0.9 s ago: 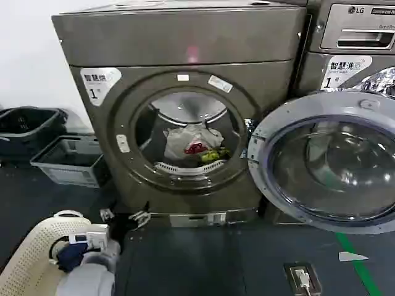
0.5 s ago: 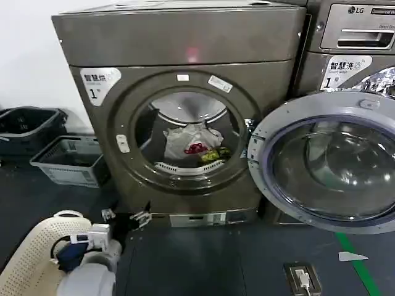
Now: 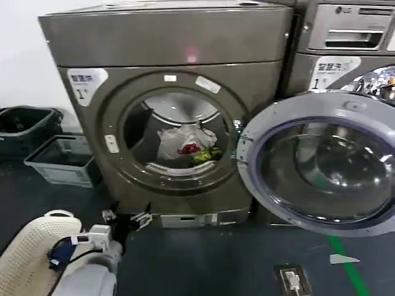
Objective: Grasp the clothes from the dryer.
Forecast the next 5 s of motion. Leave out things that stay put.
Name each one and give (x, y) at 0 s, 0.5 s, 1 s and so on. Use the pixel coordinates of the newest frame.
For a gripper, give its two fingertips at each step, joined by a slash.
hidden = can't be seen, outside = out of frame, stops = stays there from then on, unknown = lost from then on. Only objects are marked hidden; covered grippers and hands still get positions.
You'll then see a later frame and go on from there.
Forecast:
yellow-green patterned cloth: (207, 156) (199, 157) (191, 158) (185, 161) (184, 171) (182, 181) (181, 192) (180, 202) (181, 207) (182, 212) (182, 212)
black robot gripper: (118, 201)/(150, 202) (119, 201)/(151, 203) (121, 201)/(152, 204) (123, 201)/(153, 204) (124, 202)/(155, 205) (126, 202)/(157, 206) (128, 202)/(159, 207) (129, 201)/(160, 208) (131, 197)/(159, 206) (133, 192)/(158, 205) (151, 191)/(164, 212)

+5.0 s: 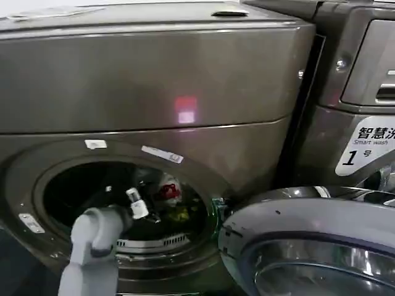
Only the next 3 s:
black robot gripper: (151, 191)/(164, 212) (170, 199)/(171, 221) (177, 203)/(176, 221) (178, 207)/(178, 214) (179, 206)/(179, 211) (180, 202)/(180, 206) (132, 178)/(135, 181)

